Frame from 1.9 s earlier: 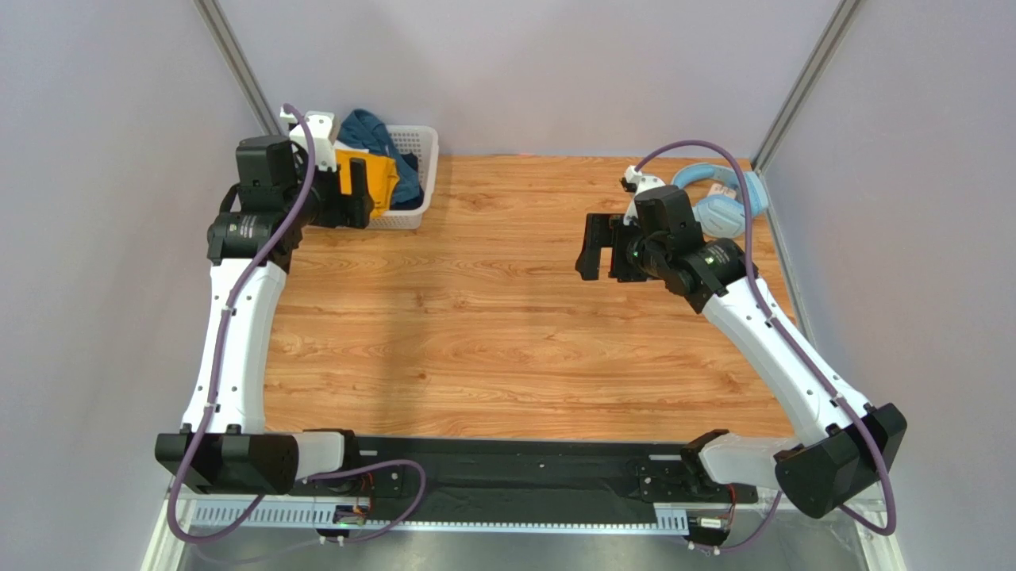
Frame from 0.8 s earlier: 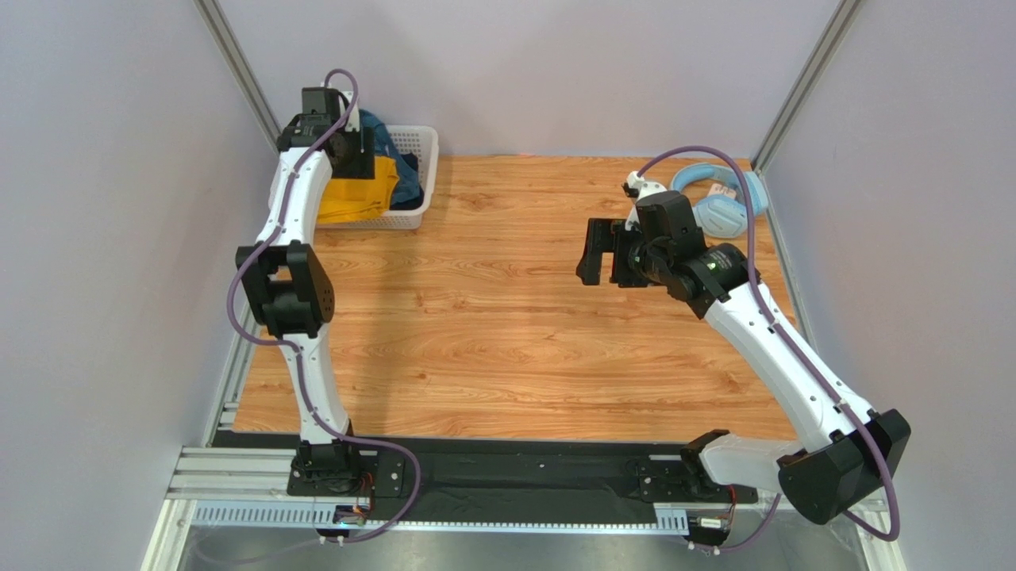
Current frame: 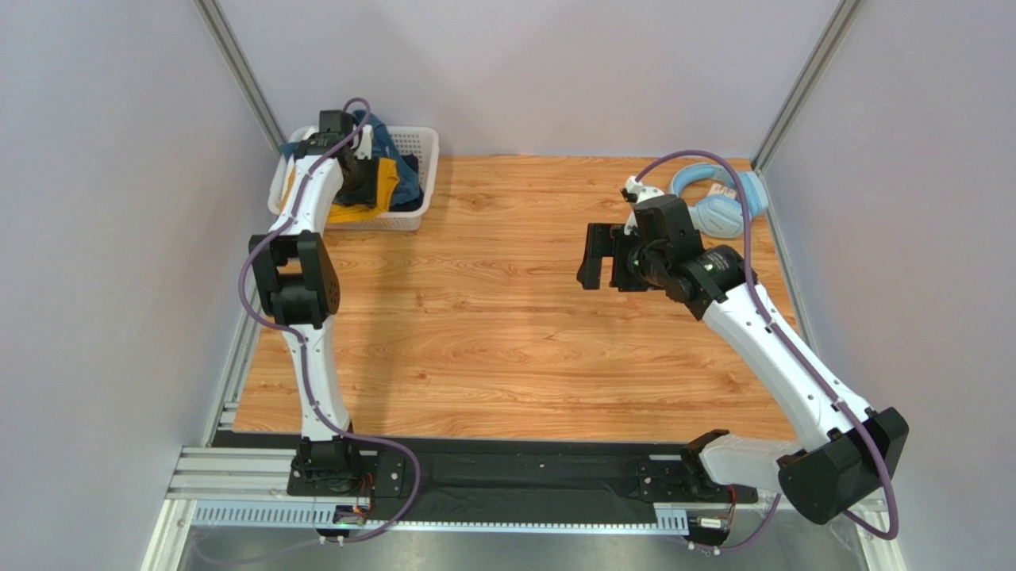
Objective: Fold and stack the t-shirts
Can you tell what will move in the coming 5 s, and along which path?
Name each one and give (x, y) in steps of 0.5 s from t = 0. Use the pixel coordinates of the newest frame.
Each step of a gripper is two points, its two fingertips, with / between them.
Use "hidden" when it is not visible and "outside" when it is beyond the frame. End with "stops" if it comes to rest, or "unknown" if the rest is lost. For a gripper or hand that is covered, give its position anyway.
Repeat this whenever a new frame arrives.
yellow t-shirt: (346, 190) (355, 198) (393, 156) (438, 294) (471, 338) (433, 278) (569, 257) (568, 296) (516, 309) stops
robot's left gripper: (355, 206)/(374, 207) (373, 197)/(373, 197) (354, 101)/(354, 101) (427, 171)/(427, 171) (495, 255)/(495, 255) (437, 194)/(437, 194) (571, 170)/(571, 170) (509, 224)/(509, 224) (436, 273)/(449, 278) (437, 241)/(464, 257) (486, 297)/(505, 315)
robot's right gripper: (579, 277)/(625, 277) (580, 277)/(626, 277) (590, 281)/(637, 281) (600, 277)/(647, 280) (620, 264)/(667, 270) (609, 273)/(653, 279) (684, 252)/(727, 267) (679, 255)/(721, 268) (607, 298)/(651, 306) (603, 337)/(640, 346) (596, 332)/(622, 341)

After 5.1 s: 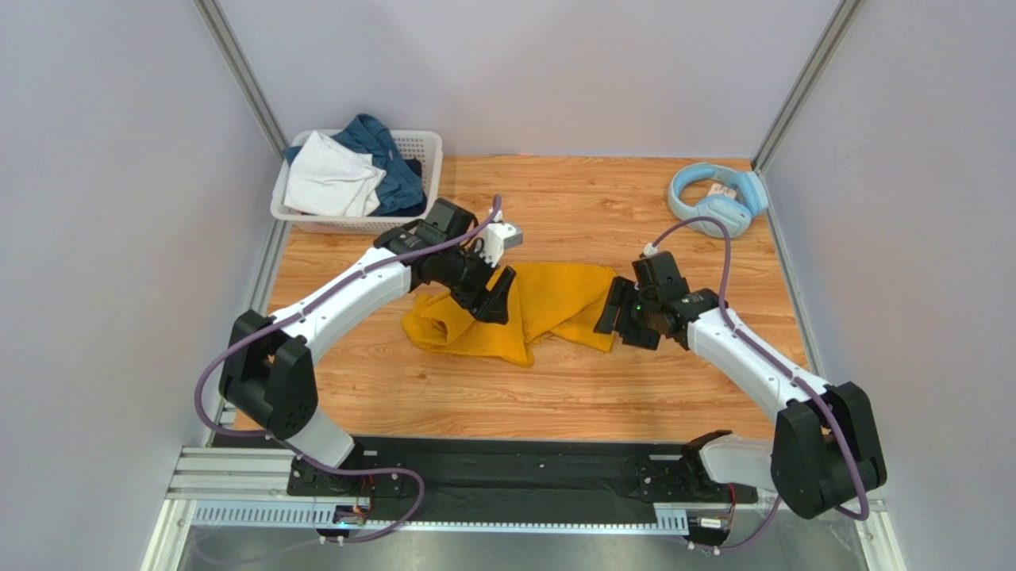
yellow t-shirt: (514, 309) (514, 309) (515, 309) (516, 309) (517, 311) (518, 311) (515, 310) (526, 273) (526, 261) (549, 286) (571, 332)
robot's left gripper: (489, 303)/(507, 321) (492, 326)/(517, 348) (501, 337)/(526, 361) (505, 338)/(529, 363) (508, 340)/(523, 356) (509, 343)/(518, 353) (511, 348)/(511, 348) (480, 228)/(480, 228) (416, 194)/(416, 194) (348, 205)/(348, 205) (315, 242)/(315, 242)
robot's right gripper: (596, 330)/(622, 340) (591, 330)/(615, 340) (590, 334)/(609, 342) (588, 332)/(609, 341) (595, 330)/(624, 341) (602, 335)/(626, 344) (608, 339)/(609, 340) (617, 277)/(617, 277) (641, 246)/(641, 246) (751, 239)/(751, 239) (840, 268)/(840, 268)

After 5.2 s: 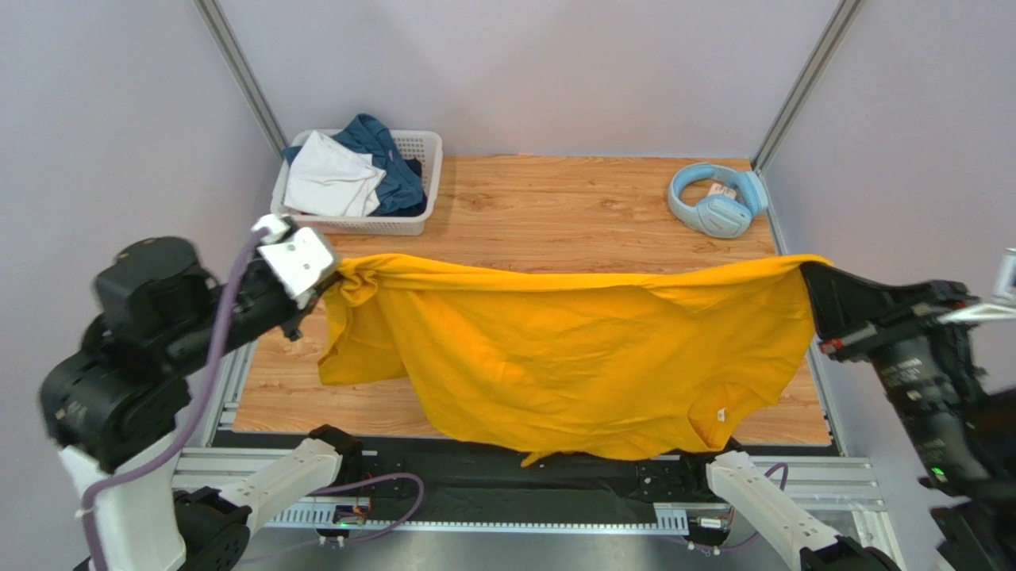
yellow t-shirt: (575, 352) (550, 368) (532, 351) (532, 344) (532, 344) (532, 344) (532, 344) (545, 334) (552, 336) stops
robot's left gripper: (349, 264)/(349, 264) (416, 318)/(416, 318) (395, 253)/(419, 271) (378, 225)/(411, 255) (415, 301)/(436, 330) (427, 291)/(448, 318) (438, 308)/(456, 338) (455, 330)/(471, 362) (482, 347)/(494, 381) (464, 300)/(482, 332) (463, 290)/(484, 315)
robot's right gripper: (809, 259)/(809, 259) (702, 241)/(702, 241) (654, 220)/(659, 222) (644, 202)/(664, 212) (626, 326)/(636, 330) (624, 355)/(631, 357) (628, 362)/(636, 365) (644, 336)/(648, 338) (662, 328)/(665, 329) (659, 296)/(666, 300) (628, 277)/(640, 283)

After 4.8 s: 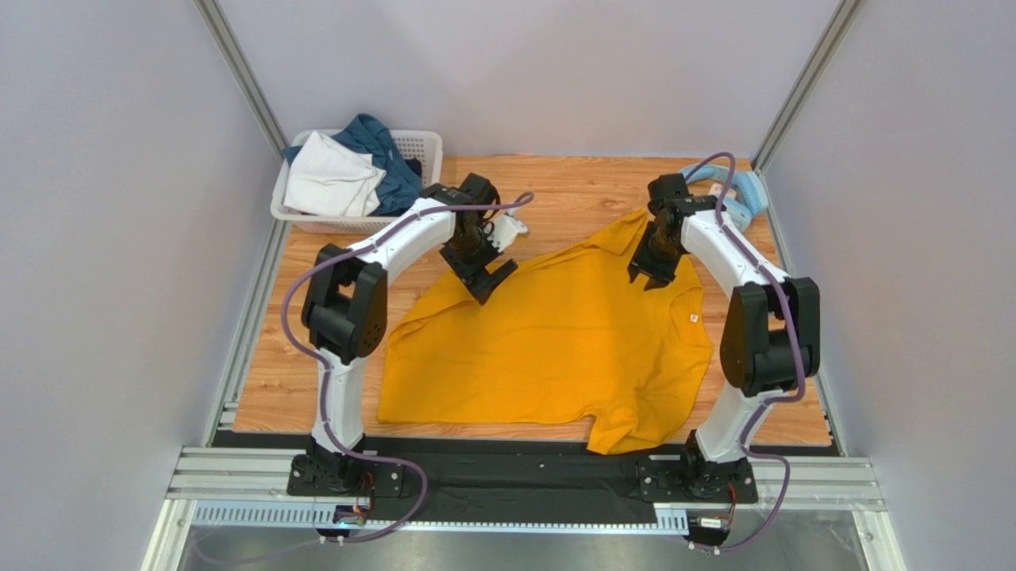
robot's left gripper: (462, 275)/(484, 302) (453, 294)/(474, 320) (443, 288)/(452, 297) (442, 287)/(442, 287) (389, 253)/(401, 262) (397, 265)/(409, 275) (406, 269)/(418, 278) (397, 272)/(411, 281) (392, 266)/(412, 276) stops
robot's right gripper: (634, 281)/(646, 287) (620, 265)/(627, 269) (617, 262)/(627, 267) (616, 268)/(626, 273) (618, 281)/(625, 284) (617, 279)/(624, 283) (616, 227)/(634, 237) (631, 223)/(647, 234) (622, 218)/(636, 228) (631, 212)/(643, 221) (632, 211)/(642, 220)

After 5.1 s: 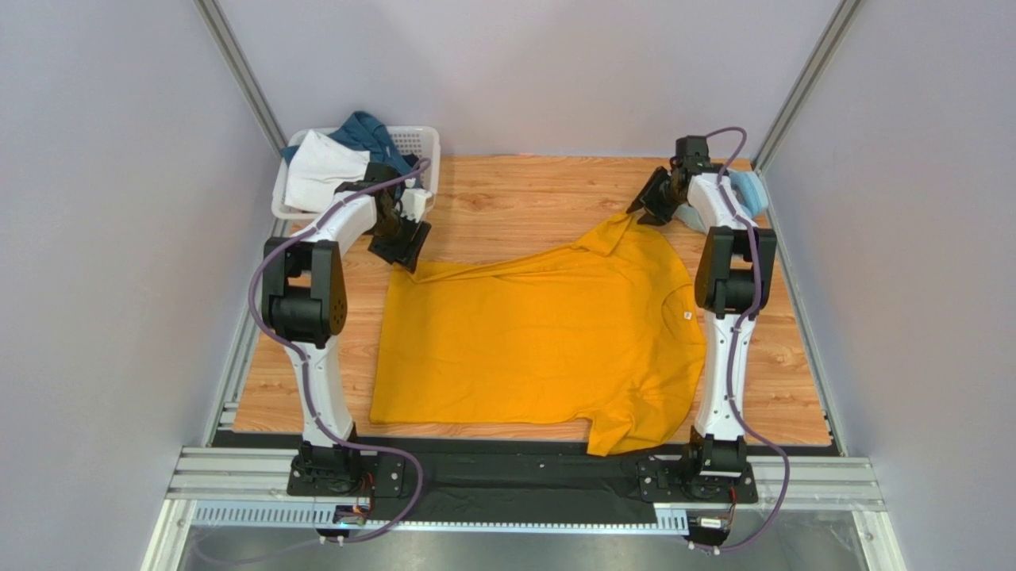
robot's left gripper: (394, 262)/(414, 271) (395, 264)/(407, 269) (398, 265)/(404, 268) (399, 263)/(399, 263) (394, 247)/(394, 247) (390, 222)/(390, 222) (390, 280)/(390, 280) (390, 284)/(390, 284) (374, 294)/(396, 306) (379, 260)/(406, 272) (399, 289)/(405, 292)
robot's right gripper: (630, 212)/(640, 221) (625, 210)/(632, 217) (625, 216)/(626, 217) (630, 197)/(630, 197) (643, 169)/(643, 169) (646, 180)/(646, 180) (648, 249)/(648, 249) (649, 284)/(654, 288) (632, 297)/(647, 307) (614, 302)/(629, 309) (612, 298)/(626, 304)

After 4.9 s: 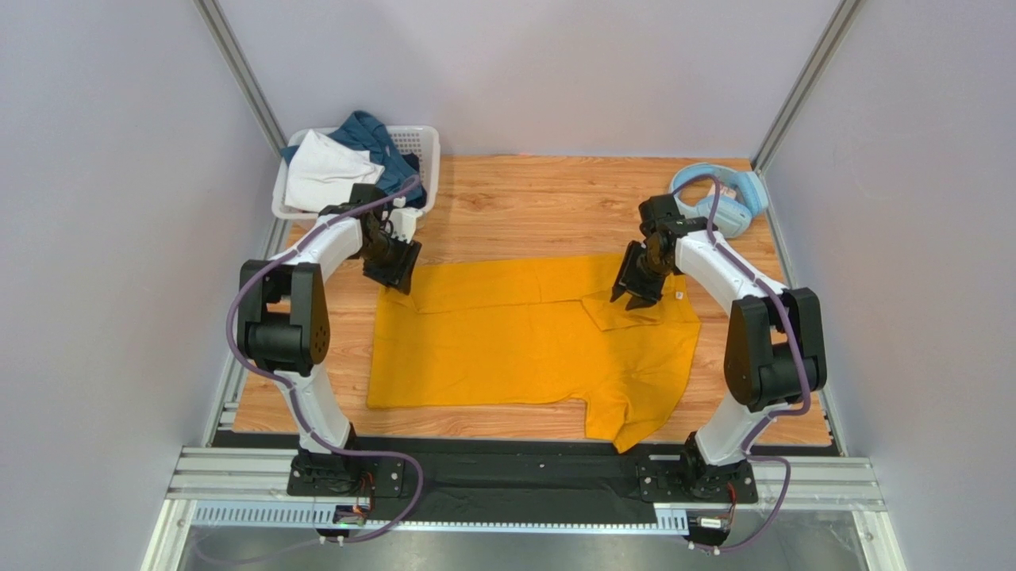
robot's left gripper: (393, 285)/(408, 291) (398, 294)/(401, 295) (378, 319)/(381, 321) (358, 289)/(372, 297) (410, 306)/(421, 313) (396, 319)/(407, 325) (490, 242)/(500, 255) (561, 291)/(567, 304) (606, 318)/(610, 332) stops
robot's right gripper: (613, 300)/(627, 306) (612, 299)/(625, 305) (611, 285)/(624, 291) (618, 281)/(630, 287) (619, 281)/(631, 287) (624, 280)/(636, 286) (647, 291)/(658, 297) (651, 277)/(660, 284) stops

